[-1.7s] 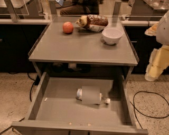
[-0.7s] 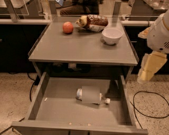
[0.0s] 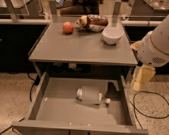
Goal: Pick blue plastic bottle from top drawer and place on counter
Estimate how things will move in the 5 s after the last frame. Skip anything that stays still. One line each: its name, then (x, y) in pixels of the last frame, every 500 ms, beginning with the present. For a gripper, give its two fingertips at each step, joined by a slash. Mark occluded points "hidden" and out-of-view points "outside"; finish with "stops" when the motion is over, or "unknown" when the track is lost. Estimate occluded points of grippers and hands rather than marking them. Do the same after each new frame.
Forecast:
robot gripper with yellow fingers: (131, 46)/(134, 91) (123, 55)/(127, 99) (116, 60)/(120, 104) (111, 65)/(115, 108) (107, 69)/(111, 110) (104, 72)/(107, 113) (100, 76)/(103, 115) (97, 78)/(100, 117) (96, 80)/(98, 118) (94, 83)/(96, 119) (92, 85)/(93, 121)

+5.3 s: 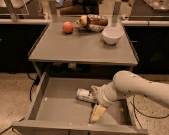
blue-labelled plastic bottle: (92, 97) (92, 97) (92, 97) (93, 100) (93, 103) (93, 105) (93, 105) (93, 102) (93, 97) (92, 91) (92, 84)
robot gripper with yellow fingers: (91, 87)/(92, 122) (89, 88)/(90, 122) (87, 88)/(88, 122) (87, 92)/(88, 117) (86, 95)/(87, 113) (85, 97)/(86, 111) (85, 97)/(86, 111) (84, 94)/(86, 108) (83, 90)/(86, 103) (83, 84)/(86, 97) (82, 77)/(86, 90)

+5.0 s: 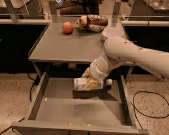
blue-labelled plastic bottle: (92, 84) (93, 78) (94, 72) (95, 67) (95, 63) (93, 58) (91, 58) (91, 54) (90, 50) (89, 47) (87, 49)
robot gripper with yellow fingers: (82, 77)/(86, 90) (83, 71)/(87, 84) (84, 66)/(88, 79) (84, 61)/(89, 74) (84, 57)/(89, 70) (82, 52)/(87, 65) (80, 52)/(86, 64) (80, 48)/(85, 60) (79, 44)/(85, 55) (79, 42)/(85, 53) (78, 44)/(83, 55)

